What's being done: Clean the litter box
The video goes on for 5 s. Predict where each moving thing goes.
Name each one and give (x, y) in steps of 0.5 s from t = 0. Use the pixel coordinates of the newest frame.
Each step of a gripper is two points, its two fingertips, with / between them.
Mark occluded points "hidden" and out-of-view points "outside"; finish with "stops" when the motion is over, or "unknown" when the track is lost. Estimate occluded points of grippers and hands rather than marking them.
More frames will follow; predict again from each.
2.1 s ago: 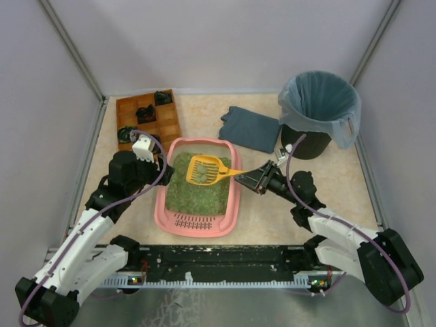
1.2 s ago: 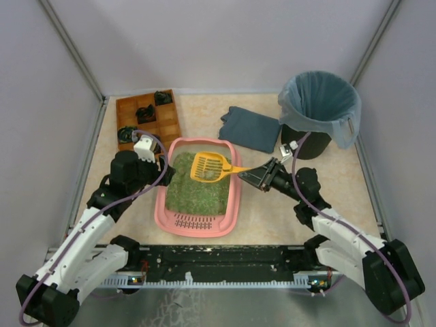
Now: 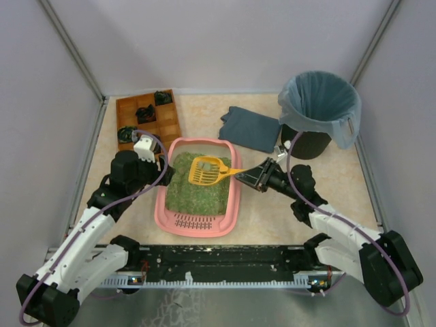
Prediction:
yellow slotted scoop: (212, 171) (209, 173) (210, 172) (244, 141) (294, 94) (312, 93) (329, 96) (311, 98) (266, 97) (232, 142) (207, 171)
grey-green litter clump: (206, 167) (204, 173) (201, 176) (232, 143) (283, 92) (297, 95) (308, 99) hidden hidden hidden hidden
robot's left gripper: (159, 167)/(174, 169) (159, 166)/(174, 169) (159, 166)/(174, 169) (159, 166)/(174, 169) (159, 166)/(174, 169) (159, 166)/(174, 169) (159, 166)/(174, 169) (159, 166)/(174, 169) (159, 163)/(177, 168) (188, 163)/(201, 181) (201, 170)/(208, 187)
robot's right gripper: (235, 175)/(236, 176) (232, 176)/(233, 176) (233, 178)/(233, 179) (250, 141)/(251, 142) (314, 108)/(314, 110) (340, 101)/(341, 104) (333, 102)/(337, 103) (337, 99)/(341, 99) (273, 116)/(275, 115) (225, 165)/(227, 164) (219, 169)/(222, 168)

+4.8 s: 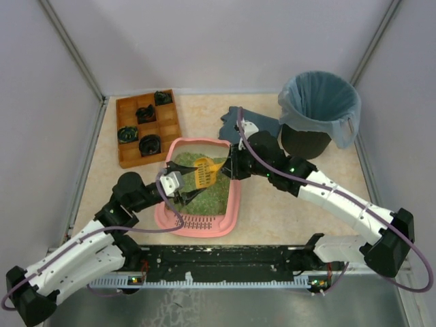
pink litter box: (198, 187) (198, 187) (198, 187) (198, 187) (198, 187) (198, 187) (198, 187) (198, 187) (200, 188) (208, 191) (208, 191)
yellow slotted scoop: (209, 171) (205, 173) (205, 178) (205, 177) (207, 179) (210, 178) (213, 177) (214, 177) (216, 177) (221, 174) (213, 171)
robot's left gripper: (198, 169)/(206, 187) (203, 168)/(209, 183) (207, 173)/(208, 177) (208, 172)/(209, 176) (209, 174)/(210, 177) (204, 167)/(210, 179) (161, 153)/(181, 157) (162, 170)/(177, 171) (170, 171)/(177, 172) (179, 170)/(188, 173) (179, 170)/(186, 172)
robot's right gripper: (220, 170)/(223, 169) (216, 173)/(219, 172) (215, 176)/(218, 174) (215, 174)/(223, 170) (210, 166)/(217, 163) (213, 166)/(216, 165) (221, 162)/(225, 162) (222, 165)/(225, 164) (225, 165)/(228, 164) (229, 162)/(232, 162) (219, 156)/(223, 156)

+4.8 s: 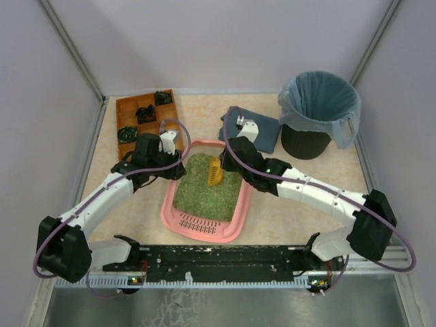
yellow slotted scoop: (217, 170) (204, 174) (200, 178) (202, 180) (203, 176) (209, 175) (216, 168) (209, 167) (202, 169) (202, 173) (203, 175)
robot's right gripper: (221, 156)/(225, 156) (208, 160)/(211, 161) (205, 170)/(208, 170) (212, 178)/(214, 178) (215, 174)/(217, 175) (221, 172)/(223, 172) (222, 165)/(225, 165) (216, 164)/(220, 163) (206, 171)/(209, 171) (209, 186)/(212, 187) (208, 188)/(210, 189)

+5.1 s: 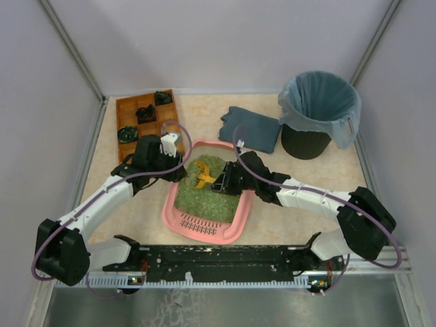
yellow slotted scoop: (203, 176) (203, 170) (208, 176) (213, 172) (221, 170) (224, 170) (223, 172) (223, 177) (226, 172) stops
small grey-green litter clump: hidden hidden hidden (203, 170) (211, 169) (218, 170) (214, 175) (213, 181) (218, 175) (217, 171) (220, 174)
robot's left gripper: (181, 171)/(187, 174) (180, 171)/(189, 175) (176, 168)/(191, 174) (167, 161)/(184, 167) (162, 157)/(181, 161) (160, 156)/(180, 160) (162, 157)/(181, 160) (164, 158)/(183, 162) (166, 159)/(185, 163) stops
robot's right gripper: (210, 188)/(212, 189) (212, 183)/(214, 184) (220, 191)/(223, 192) (231, 192)/(232, 193) (236, 195)/(237, 195) (240, 193)/(240, 194) (241, 193)/(241, 194) stops

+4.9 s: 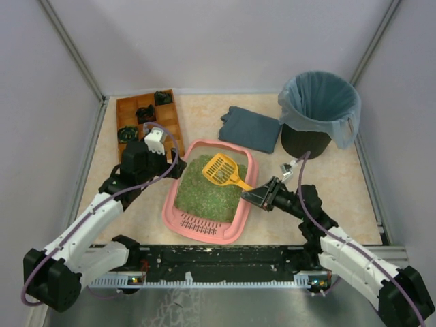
yellow slotted scoop: (225, 172) (224, 169) (230, 159) (274, 128) (317, 98) (339, 91) hidden (295, 77) (243, 138) (213, 173) (213, 173)
small grey-green litter clump: (221, 174) (215, 173) (221, 163) (264, 132) (307, 102) (330, 97) hidden hidden hidden hidden hidden
robot's left gripper: (168, 159)/(186, 163) (169, 160)/(187, 164) (171, 154)/(189, 159) (170, 153)/(188, 158) (170, 153)/(188, 159) (171, 154)/(189, 159) (172, 154)/(189, 160) (175, 155)/(191, 162) (185, 154)/(199, 173) (212, 173)/(214, 190) (215, 171)/(216, 183)
robot's right gripper: (241, 193)/(242, 194) (240, 192)/(241, 193) (241, 181)/(242, 182) (278, 123)/(279, 124) (320, 111)/(321, 113) (331, 111)/(335, 112) (340, 114)/(344, 115) (301, 108)/(304, 108) (234, 171)/(236, 171) (228, 183)/(231, 182) (231, 186)/(233, 185)

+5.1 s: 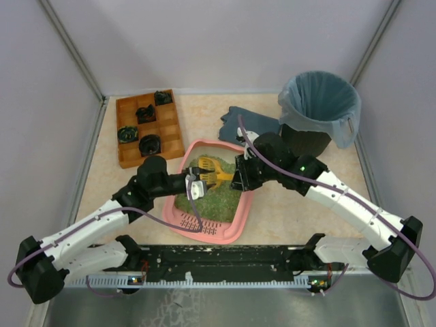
yellow slotted scoop: (213, 174) (213, 174) (213, 175) (213, 178) (214, 178) (214, 178) (216, 178) (216, 177) (209, 177) (203, 183) (204, 185)
robot's left gripper: (215, 172)/(216, 183) (217, 175)/(218, 179) (217, 174)/(218, 179) (217, 175)/(218, 180) (217, 175)/(219, 179) (218, 173)/(219, 178) (195, 153)/(209, 167) (174, 162)/(186, 166) (180, 170)/(187, 172) stops
robot's right gripper: (230, 187)/(233, 185) (230, 187)/(232, 186) (232, 175)/(241, 171) (229, 168)/(238, 166) (225, 168)/(232, 166) (225, 168)/(228, 168) (229, 167)/(232, 167) (227, 162)/(229, 162) (217, 167)/(220, 168) (211, 175)/(214, 176) (216, 178)/(219, 179)

